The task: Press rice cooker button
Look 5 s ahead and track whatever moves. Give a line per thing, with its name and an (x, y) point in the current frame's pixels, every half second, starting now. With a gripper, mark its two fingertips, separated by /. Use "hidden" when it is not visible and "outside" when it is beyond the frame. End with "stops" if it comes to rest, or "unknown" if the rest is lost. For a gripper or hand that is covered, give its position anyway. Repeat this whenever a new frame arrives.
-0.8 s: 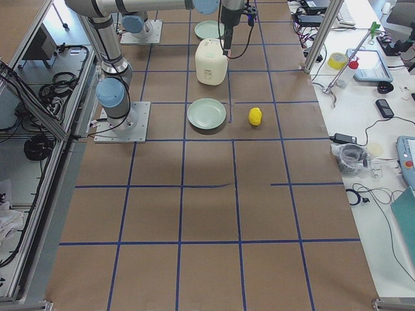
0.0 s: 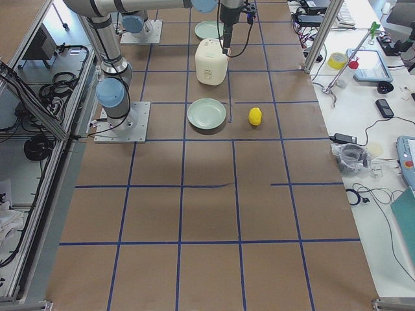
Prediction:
white rice cooker lid: (211, 50) (211, 50) (211, 50) (211, 50) (211, 50) (211, 50) (211, 50) (211, 50) (211, 50) (212, 49) (212, 41)
black gripper: (225, 54)/(225, 53) (224, 53)/(224, 53) (223, 53)/(223, 52) (219, 48)/(219, 48) (216, 47)/(216, 47) (214, 50)/(214, 50) (213, 53)/(213, 52) (212, 54)/(212, 54) (211, 56)/(211, 55) (212, 54)/(212, 54) (218, 48)/(218, 48)

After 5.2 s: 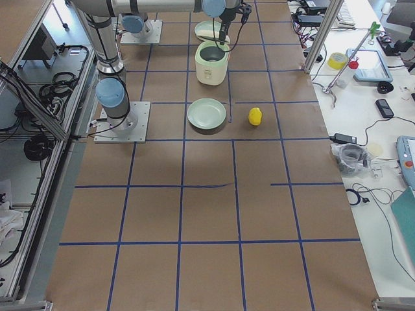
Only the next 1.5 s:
white rice cooker lid: (213, 36) (213, 33) (214, 30) (214, 27)
black gripper: (221, 45)/(221, 44) (225, 48)/(225, 48) (228, 52)/(228, 51) (231, 54)/(231, 54)

